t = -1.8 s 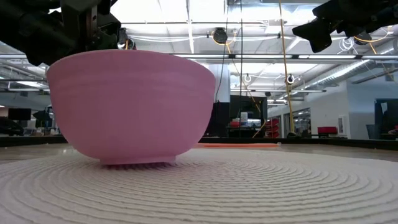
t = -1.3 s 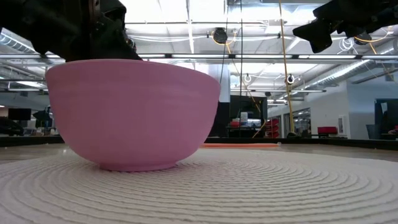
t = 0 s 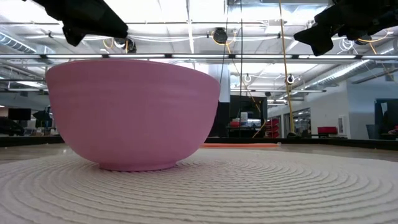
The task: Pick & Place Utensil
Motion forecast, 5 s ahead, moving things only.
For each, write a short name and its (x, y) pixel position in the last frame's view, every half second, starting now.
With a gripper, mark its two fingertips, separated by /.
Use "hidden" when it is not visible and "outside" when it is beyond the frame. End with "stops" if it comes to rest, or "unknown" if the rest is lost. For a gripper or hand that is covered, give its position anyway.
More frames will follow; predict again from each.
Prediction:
tall black cup: hidden hidden hidden hidden hidden (155, 86) (181, 83) (204, 92) (213, 109) (210, 119) (211, 116)
robot's left gripper: (129, 33)/(129, 29) (108, 57)/(109, 55) (110, 80)/(115, 75) (116, 90)/(122, 85) (119, 94)/(122, 91) (136, 84)/(136, 84) (168, 69)/(168, 69) (207, 86)/(207, 85) (206, 92)/(206, 91) (204, 92)/(208, 91) (204, 93)/(204, 93)
robot's right gripper: (312, 28)/(294, 44) (313, 31)/(295, 47) (310, 40)/(293, 54) stops

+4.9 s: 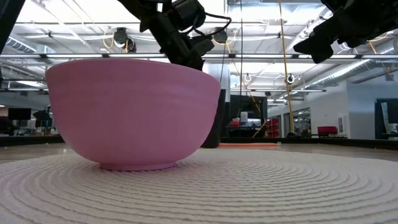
tall black cup: (209, 118) (218, 110) (226, 114) stops
robot's left gripper: (204, 92)/(206, 92) (207, 92)/(207, 92) (213, 98)/(214, 97) (220, 92)/(221, 91) (218, 90)/(223, 87) (202, 27)/(204, 21) (148, 15)/(146, 8) (118, 29)/(112, 21) (97, 41)/(89, 37) (93, 46)/(85, 44) (93, 45)/(85, 42)
robot's right gripper: (311, 41)/(294, 56) (311, 41)/(294, 56) (311, 41)/(294, 56) (312, 44)/(294, 58) (310, 42)/(293, 57) (293, 18)/(279, 34) (256, 38)/(257, 50) (233, 61)/(238, 68) (228, 87)/(236, 94) (226, 90)/(235, 99) (229, 93)/(238, 101)

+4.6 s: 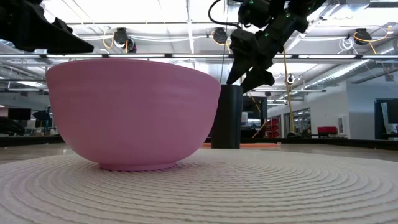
tall black cup: (226, 116) (226, 116) (226, 116) (228, 115) (234, 92) (246, 59) (260, 35) (272, 42) (277, 71) (281, 83) (288, 88)
robot's left gripper: (93, 46)/(85, 44) (93, 45)/(85, 42) (93, 46)/(85, 42) (94, 46)/(86, 42) (95, 46)/(88, 43) (99, 48)/(94, 45) (102, 50)/(98, 47) stops
robot's right gripper: (227, 91)/(236, 100) (229, 98)/(238, 105) (226, 101)/(232, 106) (230, 103)/(230, 103) (233, 87)/(233, 87) (245, 53)/(245, 53) (258, 33)/(258, 33) (259, 31)/(259, 31) (262, 68)/(262, 68) (272, 77)/(272, 77) (272, 83)/(272, 83)

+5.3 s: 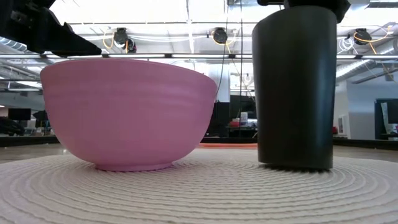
robot's left gripper: (102, 49)/(97, 47) (102, 49)/(97, 47) (101, 50)/(97, 47) (101, 50)/(97, 48) (110, 56)/(108, 55) (114, 62)/(113, 60) (113, 65)/(111, 64) stops
robot's right gripper: (275, 80)/(274, 83) (266, 63)/(265, 72) (248, 37)/(247, 45) (224, 66)/(224, 68) (221, 96)/(220, 97) (208, 113)/(207, 115) (205, 131)/(204, 133) (209, 139)/(210, 140) (209, 141)/(211, 141) (206, 147)/(209, 148) (215, 153)/(217, 152)

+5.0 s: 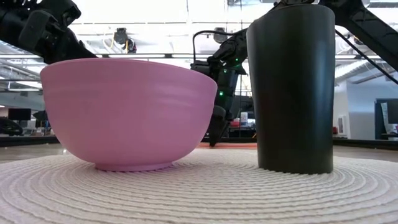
orange straw: (235, 145) (235, 145) (235, 120) (235, 96) (238, 70) (253, 40) (266, 23) (271, 6) (275, 2) (284, 7) (278, 33)
robot's left gripper: (112, 67)/(110, 65) (112, 67)/(110, 65) (112, 67)/(110, 65) (112, 67)/(110, 65) (112, 66)/(110, 64) (116, 56)/(114, 52) (117, 54)/(115, 50) (117, 53)/(115, 49) stops
robot's right gripper: (215, 153)/(217, 152) (223, 155)/(223, 155) (223, 151)/(223, 151) (214, 112)/(214, 112) (219, 64)/(219, 64) (242, 22)/(242, 22) outside outside outside outside outside

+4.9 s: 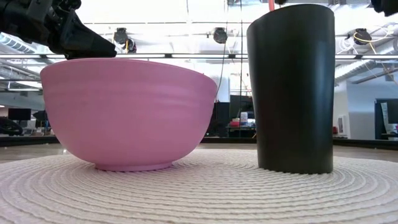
orange straw: (277, 32) (287, 41) (291, 48) (292, 55) (294, 64) (296, 73) (297, 78) stops
robot's left gripper: (117, 51)/(116, 46) (117, 51)/(116, 46) (117, 51)/(116, 46) (117, 52)/(116, 47) (117, 52)/(116, 47) (117, 52)/(116, 47) (120, 38)/(119, 32) (118, 48)/(121, 45) (136, 52)/(138, 48) (129, 46)/(127, 42) (127, 49)/(126, 45)
robot's right gripper: outside outside outside outside outside outside outside outside (280, 13)/(275, 21) (297, 35)/(292, 42) (301, 44)/(294, 52)

